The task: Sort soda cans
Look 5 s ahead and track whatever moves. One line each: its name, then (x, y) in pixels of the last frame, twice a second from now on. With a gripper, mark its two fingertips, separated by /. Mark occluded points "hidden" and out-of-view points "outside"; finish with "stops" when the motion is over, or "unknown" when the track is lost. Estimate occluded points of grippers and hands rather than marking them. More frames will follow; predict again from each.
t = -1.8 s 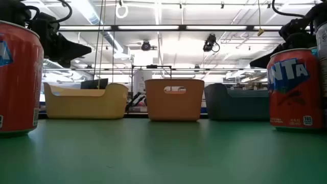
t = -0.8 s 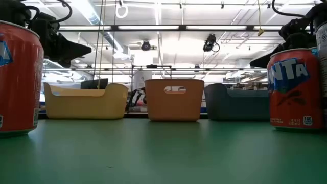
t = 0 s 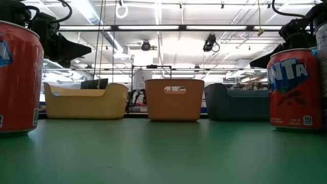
robot's left gripper: (91, 50)/(91, 50) (91, 50)/(91, 50) (91, 50)/(91, 50) (91, 50)/(91, 50) (91, 50)/(91, 50) (90, 40)/(90, 40) (90, 41)/(90, 40) (90, 46)/(90, 46) (90, 46)/(90, 46) (91, 47)/(90, 47) (91, 52)/(91, 52)
robot's right gripper: (251, 64)/(251, 65) (251, 64)/(251, 65) (251, 64)/(251, 65) (251, 64)/(251, 65) (250, 59)/(250, 59) (250, 26)/(250, 27) (229, 17)/(229, 19) (232, 9)/(228, 19) (268, 10)/(255, 34) (300, 40)/(274, 60) (306, 80)/(281, 86)

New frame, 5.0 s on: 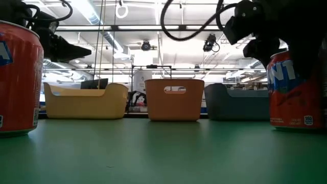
orange Fanta can: (296, 90) (256, 71) (227, 60) (247, 76) (261, 89) (259, 94) (257, 99) stops
robot's left gripper: (91, 52)/(91, 52) (91, 52)/(91, 52) (91, 53)/(91, 53) (91, 57)/(90, 56) (90, 57)/(90, 57) (90, 59)/(90, 59) (90, 59)/(90, 59) (90, 59)/(90, 59) (90, 59)/(90, 59) (91, 62)/(91, 62) (91, 68)/(91, 68)
robot's right gripper: (306, 80)/(281, 86) (244, 48)/(235, 57) (223, 56)/(229, 58) (247, 74)/(257, 74) (254, 88)/(263, 86) (255, 97)/(266, 95) (248, 99)/(261, 98) (247, 90)/(258, 89) (235, 61)/(243, 64) (230, 19)/(233, 30) (239, 12)/(242, 26)

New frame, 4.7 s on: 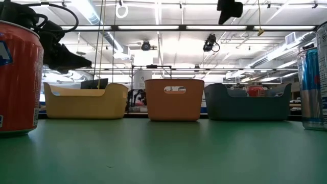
blue and silver Red Bull can: (314, 89) (314, 89) (314, 89) (314, 89) (314, 89) (314, 89) (305, 85) (262, 68) (210, 54) (188, 59) (187, 75)
robot's right gripper: (218, 10)/(220, 22) (249, 6)/(252, 25) outside/(289, 15) (296, 27)/(303, 38) (315, 48)/(318, 52) (319, 64)/(320, 66) (307, 72)/(307, 75) (248, 49)/(253, 55) (201, 32)/(206, 38) (180, 53)/(185, 56) (186, 67)/(189, 70)

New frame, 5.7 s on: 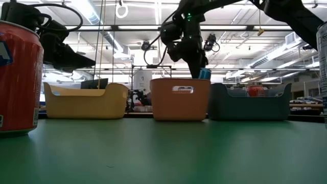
blue and silver Red Bull can: (200, 91) (189, 97) stops
robot's left gripper: (95, 63)/(95, 63) (95, 64)/(95, 63) (95, 63)/(95, 63) (103, 53)/(103, 52) (115, 64)/(116, 64) (111, 67)/(112, 67) (113, 66)/(113, 65) (125, 52)/(125, 52) (101, 31)/(101, 31) (61, 8)/(61, 8) outside
robot's right gripper: (196, 80)/(198, 83) (188, 81)/(194, 85) (183, 72)/(188, 76) (185, 41)/(187, 46) (186, 35)/(186, 36) (168, 51)/(168, 51) (167, 40)/(167, 40) (176, 34)/(175, 34) (170, 40)/(170, 41) (161, 45)/(160, 48) (160, 44)/(160, 47)

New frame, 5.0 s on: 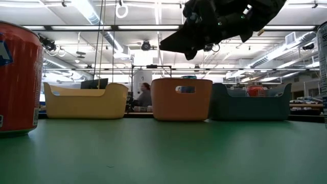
orange Fanta can: (8, 79) (8, 79) (8, 79) (8, 79) (9, 79) (11, 80) (12, 80) (47, 94) (82, 107) stops
slim white can: hidden hidden hidden hidden hidden hidden hidden hidden (88, 5) (106, 31) (92, 62)
robot's left gripper: outside outside outside outside outside outside outside outside outside (102, 17)/(110, 11) (85, 50)/(94, 49)

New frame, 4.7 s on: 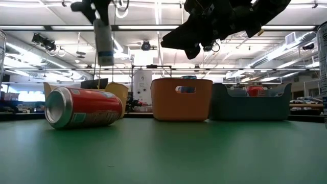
slim white can: (104, 42) (84, 75) (85, 92) (86, 95) (86, 95) (86, 95) (86, 95) (86, 95) (86, 95) hidden hidden
robot's left gripper: (97, 31)/(106, 28) (79, 63)/(88, 63) (82, 82)/(91, 80) (79, 83)/(90, 82) (76, 85)/(88, 84) (77, 76)/(88, 75) (83, 49)/(91, 44) (90, 26)/(90, 20) (99, 50)/(100, 47) (92, 79)/(95, 65) (94, 94)/(104, 76)

